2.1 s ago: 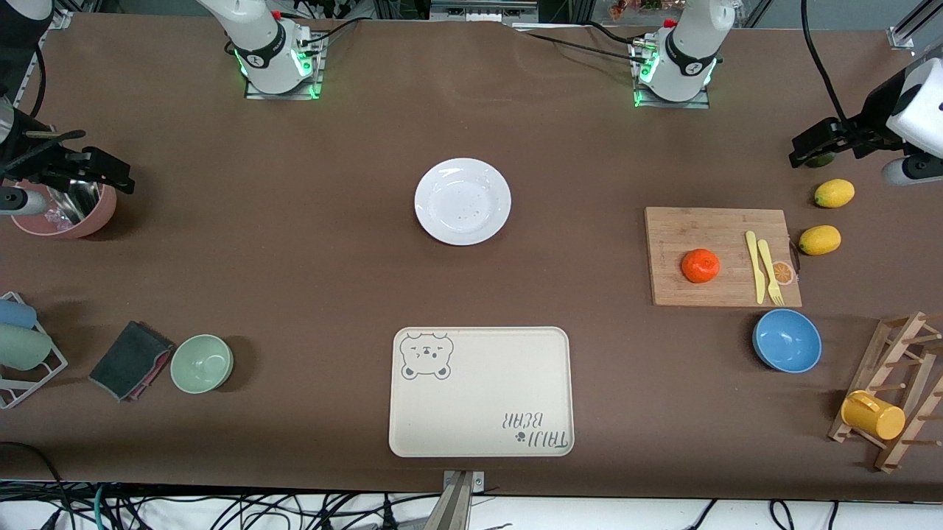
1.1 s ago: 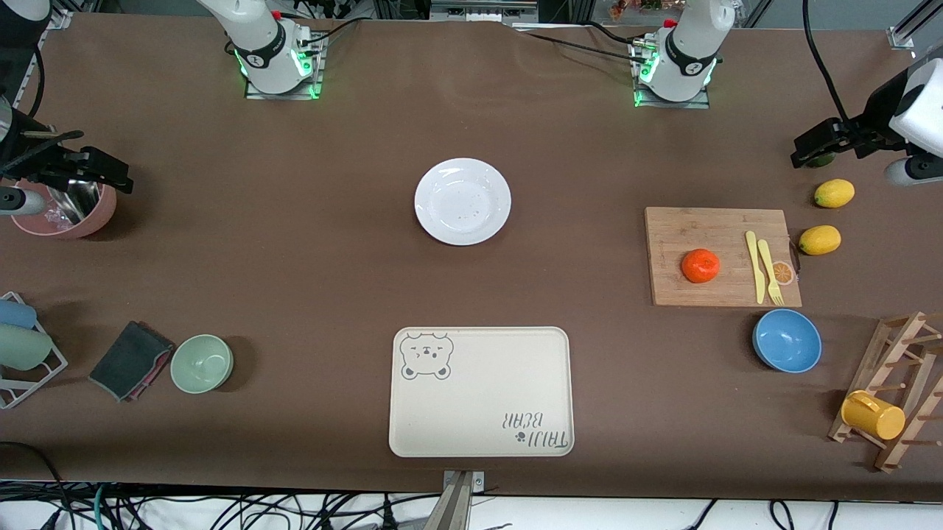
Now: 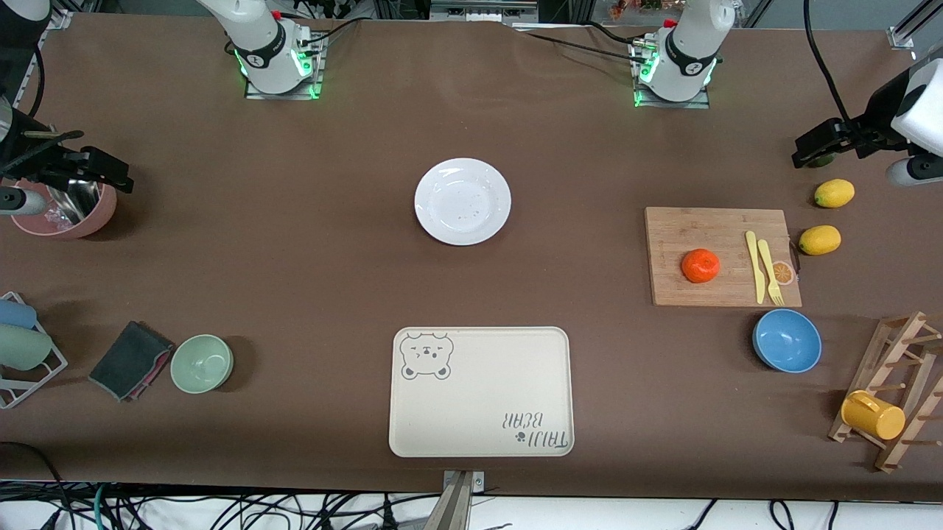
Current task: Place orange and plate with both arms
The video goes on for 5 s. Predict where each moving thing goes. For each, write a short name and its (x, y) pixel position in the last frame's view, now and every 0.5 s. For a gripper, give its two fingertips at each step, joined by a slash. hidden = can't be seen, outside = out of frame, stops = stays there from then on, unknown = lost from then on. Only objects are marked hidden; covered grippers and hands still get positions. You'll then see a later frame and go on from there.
robot's left gripper: (797, 161)/(855, 152) (800, 161)/(858, 152) (800, 161)/(858, 152) (799, 163)/(857, 154) (793, 167)/(851, 159) (792, 167)/(850, 158) (773, 186)/(826, 177) (728, 219)/(774, 212) (698, 239)/(738, 234) (683, 255)/(721, 250) (677, 266)/(714, 261)

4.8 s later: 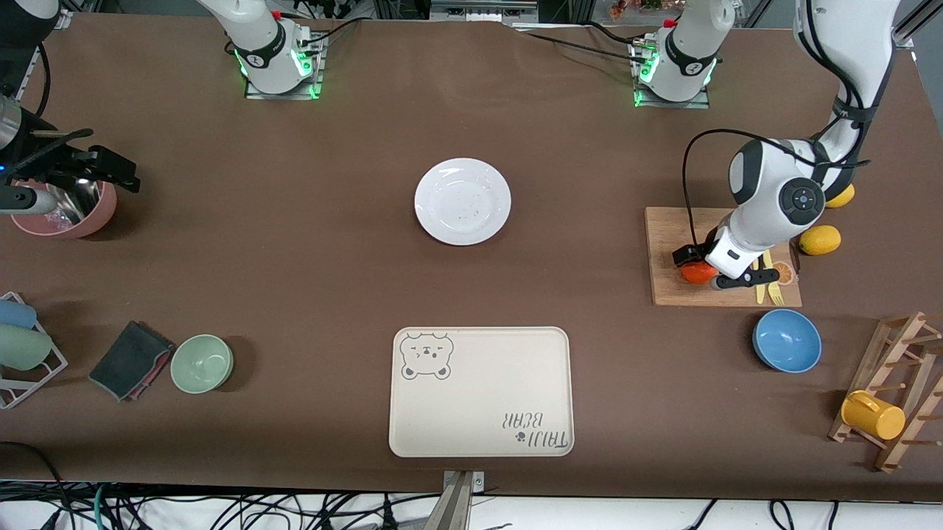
orange: (700, 265) (699, 266) (697, 268) (635, 248) (564, 225) (493, 201) (474, 197) (465, 196) stops
robot's left gripper: (679, 262)/(716, 258) (675, 269)/(712, 265) (677, 271)/(707, 267) (646, 274)/(679, 274) (550, 239)/(582, 241) (475, 208)/(507, 206) (447, 189)/(477, 187) (447, 191)/(476, 189) (446, 198)/(480, 194) (494, 214)/(534, 203) (663, 222)/(708, 207)
robot's right gripper: (76, 186)/(134, 187) (76, 186)/(134, 187) (76, 186)/(134, 187) (76, 186)/(135, 187) (76, 186)/(135, 187) (77, 186)/(135, 187) (77, 186)/(135, 187) (77, 186)/(135, 187) (81, 186)/(140, 187) (111, 197)/(168, 194) (175, 231)/(221, 225)

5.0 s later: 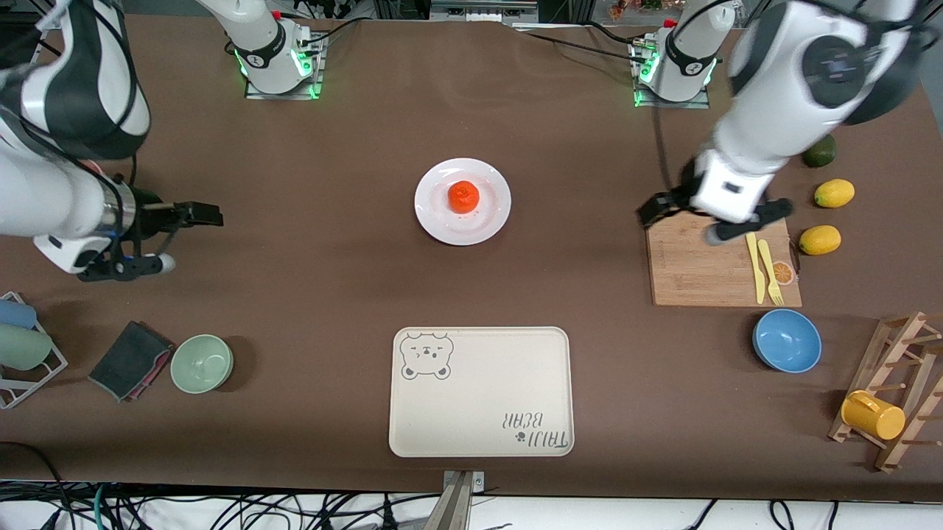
orange: (463, 196) (463, 196) (463, 196) (463, 196) (463, 196) (463, 196) (465, 207) (467, 218) (467, 225) (463, 242) (464, 260)
white plate: (463, 200) (463, 200) (463, 200) (463, 200) (463, 200) (463, 200) (463, 202) (464, 203) (462, 207) (460, 223) (462, 241)
robot's left gripper: (646, 223)/(690, 207) (803, 198)/(852, 191) (823, 191)/(877, 183) (838, 187)/(895, 178) (842, 180)/(901, 171) (845, 180)/(903, 171) (845, 180)/(904, 171) (842, 180)/(901, 171) (838, 167)/(901, 160) (834, 166)/(897, 160) (822, 165)/(884, 161)
robot's right gripper: (172, 227)/(218, 221) (232, 241)/(271, 237) (305, 240)/(335, 241) (363, 220)/(388, 222) (393, 212)/(415, 211) (405, 209)/(428, 207) (420, 212)/(436, 209) (426, 215)/(429, 214) (425, 219)/(427, 219) (422, 230)/(424, 229) (422, 241)/(424, 241)

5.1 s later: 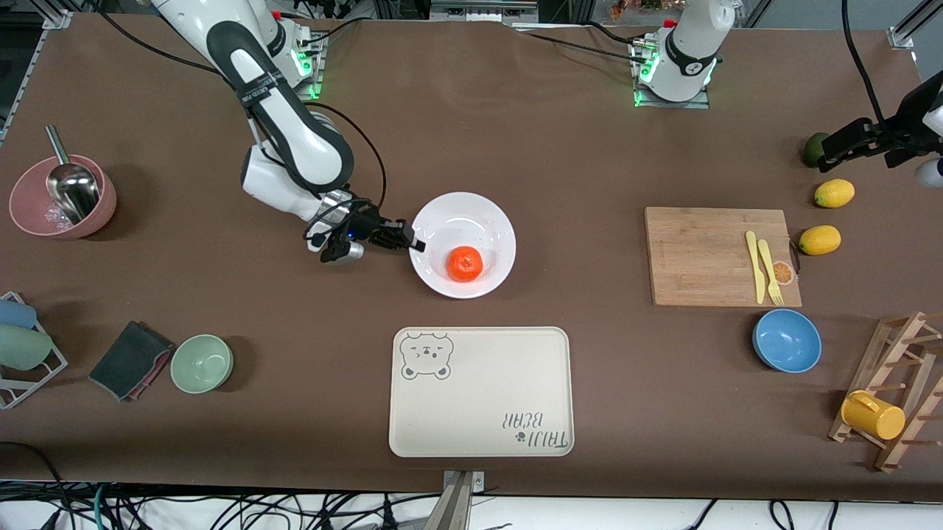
orange: (464, 264) (459, 312) (454, 360) (448, 387) stops
white plate: (463, 244) (459, 292) (456, 340) (451, 367) stops
robot's right gripper: (421, 248)/(423, 247) (425, 295)/(427, 294) (413, 339)/(415, 339) (408, 364)/(409, 364) (418, 362)/(420, 362) (411, 365)/(420, 367) (392, 376)/(410, 376) (383, 372)/(406, 366) (341, 350)/(370, 336) (282, 306)/(318, 290) (243, 258)/(288, 246)

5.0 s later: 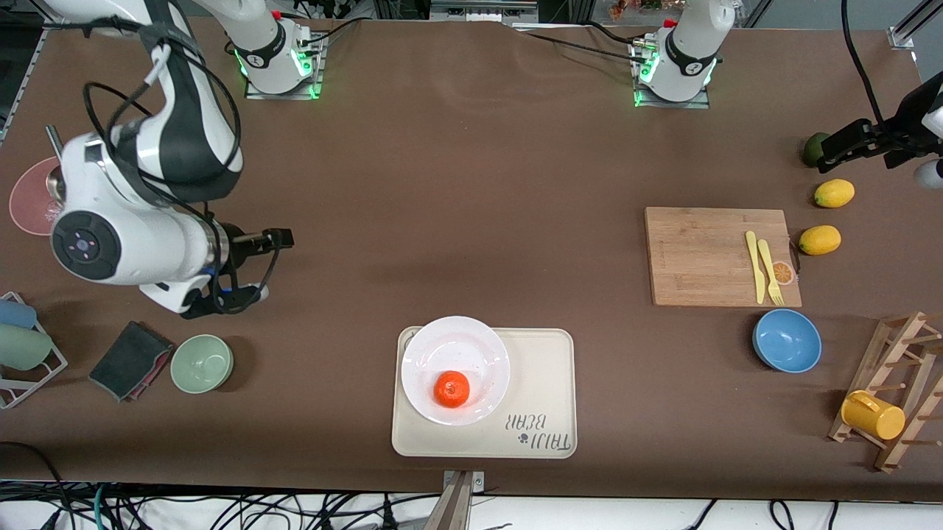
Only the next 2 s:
robot's right gripper: (241, 255)/(287, 244) (197, 212)/(250, 203) (145, 170)/(200, 169) (99, 179)/(154, 184) (88, 182)/(143, 187)

